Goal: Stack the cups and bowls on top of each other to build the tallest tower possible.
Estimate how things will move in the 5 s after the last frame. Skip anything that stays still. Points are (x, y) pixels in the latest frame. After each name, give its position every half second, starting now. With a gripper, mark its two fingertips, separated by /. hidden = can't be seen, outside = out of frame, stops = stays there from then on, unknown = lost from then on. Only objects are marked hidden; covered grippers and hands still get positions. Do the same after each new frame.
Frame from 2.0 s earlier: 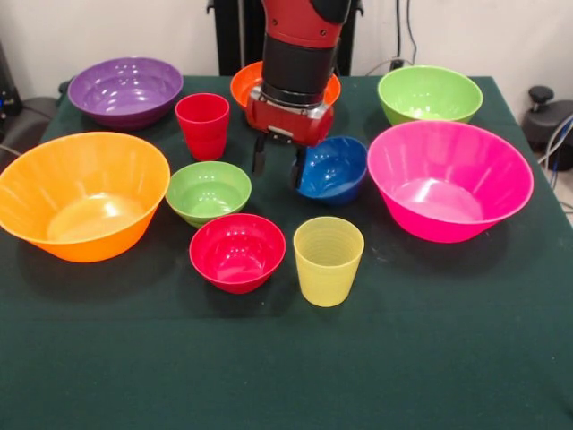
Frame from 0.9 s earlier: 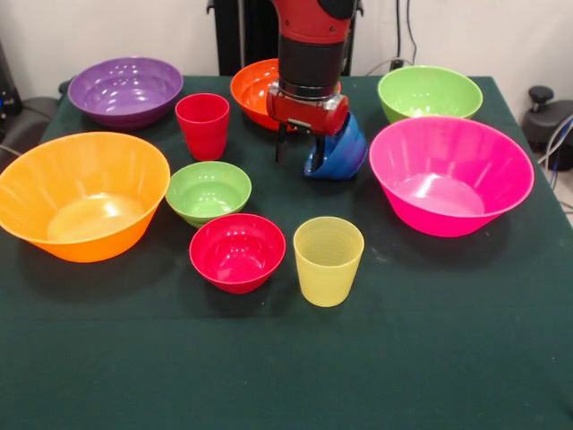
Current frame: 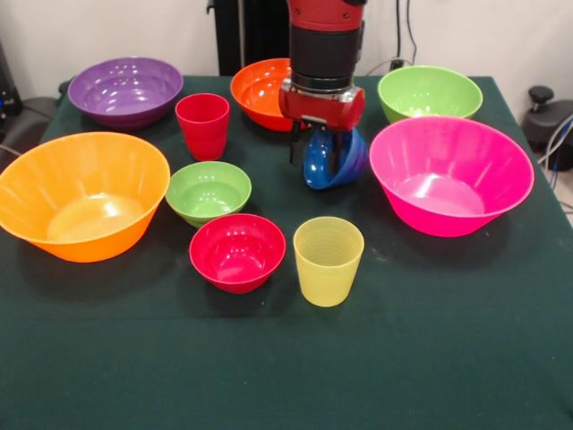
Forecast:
small blue bowl: (336, 156) (341, 158) (328, 156) (325, 159) (323, 160) (321, 159) (320, 159) (316, 158) (314, 163) (305, 176) (307, 181)
large pink bowl: (451, 176) (464, 176) (475, 176) stops
gripper: (330, 172)/(302, 166) (367, 174)/(338, 169) (385, 174)/(356, 170) (382, 174)/(354, 170) (370, 183)/(342, 178) (364, 181)/(336, 175) (354, 176)/(349, 175) (351, 171)/(348, 170) (348, 177)/(347, 177) (340, 187)/(340, 187) (344, 197)/(344, 197)

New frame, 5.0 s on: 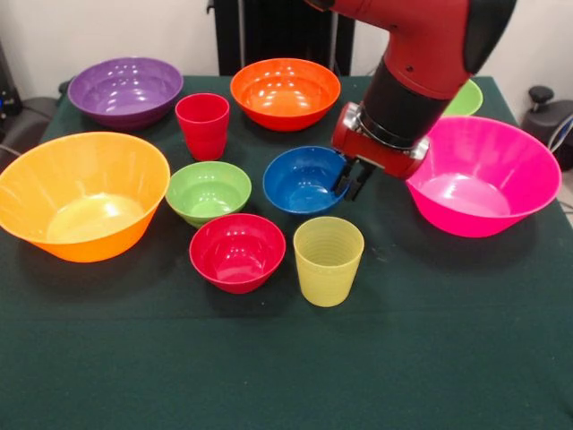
small blue bowl: (307, 181) (312, 169) (316, 170) (323, 174) (342, 182) (363, 179) (394, 195) (437, 231) (439, 234) (426, 229) (413, 219)
gripper: (344, 197)/(344, 197) (349, 191)/(349, 191) (346, 183)/(346, 183) (360, 203)/(360, 203) (382, 218)/(382, 218) (407, 213)/(407, 213) (440, 228)/(440, 228) (485, 261)/(485, 261) (492, 264)/(492, 264) (467, 257)/(467, 257) (455, 247)/(455, 247)

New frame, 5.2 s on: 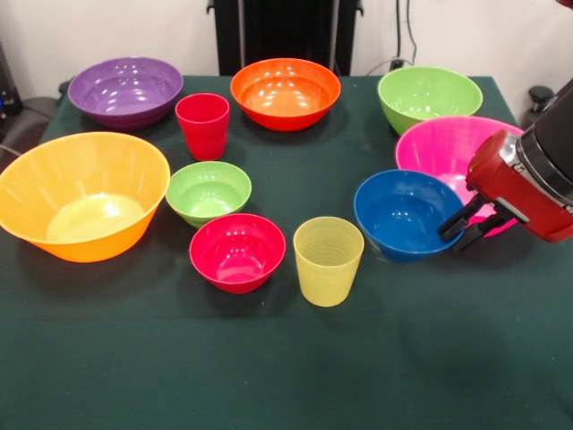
small blue bowl: (410, 215) (403, 217) (386, 225) (364, 221) (350, 212) (337, 208) (317, 203) (300, 198) (301, 192) (315, 192) (322, 195)
gripper: (453, 245)/(453, 245) (449, 245)/(449, 245) (432, 254)/(432, 254) (407, 249)/(407, 249) (394, 240)/(394, 240) (378, 236)/(378, 236) (358, 231)/(358, 231) (335, 223)/(335, 223) (337, 218)/(337, 218) (352, 217)/(352, 217) (362, 218)/(362, 218)

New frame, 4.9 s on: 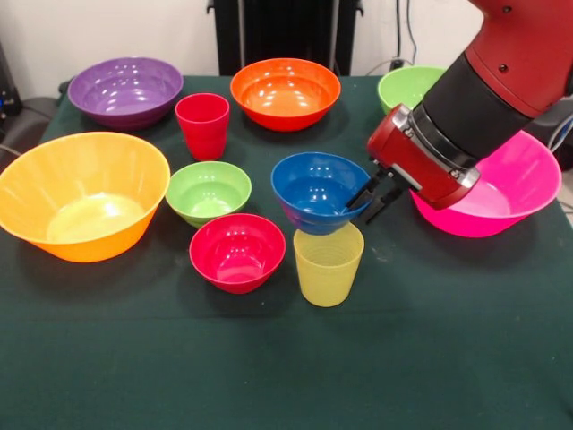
small blue bowl: (321, 193) (325, 202) (329, 213) (328, 216) (330, 217) (333, 223) stops
gripper: (359, 218)/(359, 218) (366, 226)/(366, 226) (371, 235)/(371, 235) (370, 237)/(370, 237) (371, 238)/(371, 238) (376, 245)/(376, 245) (375, 245)/(375, 245) (395, 256)/(363, 233) (394, 256)/(362, 233) (390, 254)/(358, 231) (389, 236)/(354, 211)

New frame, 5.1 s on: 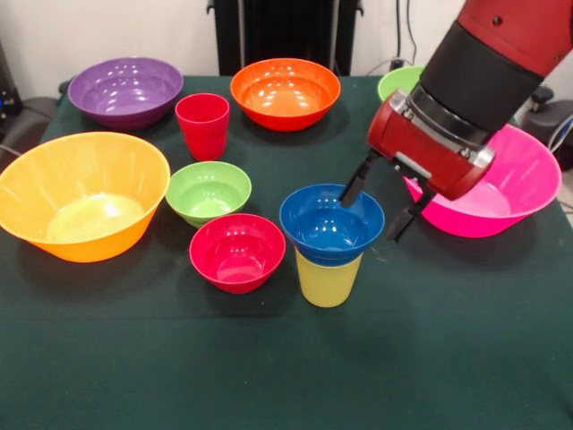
gripper: (388, 235)/(353, 210) (386, 206)/(349, 178) (394, 157)/(353, 128) (375, 114)/(332, 85) (308, 52)/(275, 25) (260, 24)/(233, 0) (280, 37)/(254, 18) (316, 53)/(290, 38) (307, 68)/(282, 55) (291, 75)/(266, 64) (288, 73)/(264, 62)

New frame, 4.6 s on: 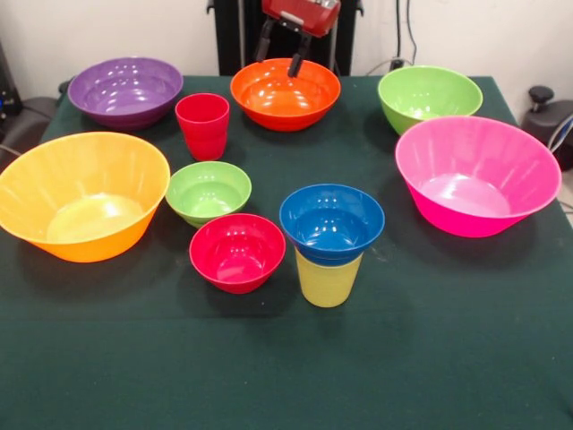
gripper: (290, 74)/(265, 63) (286, 71)/(261, 60) (275, 70)/(250, 59) (256, 86)/(231, 75) (240, 108)/(214, 98) (237, 126)/(210, 116) (246, 132)/(219, 124) (246, 135)/(219, 126) (242, 131)/(215, 123) (242, 117)/(215, 110) (245, 104)/(219, 96)

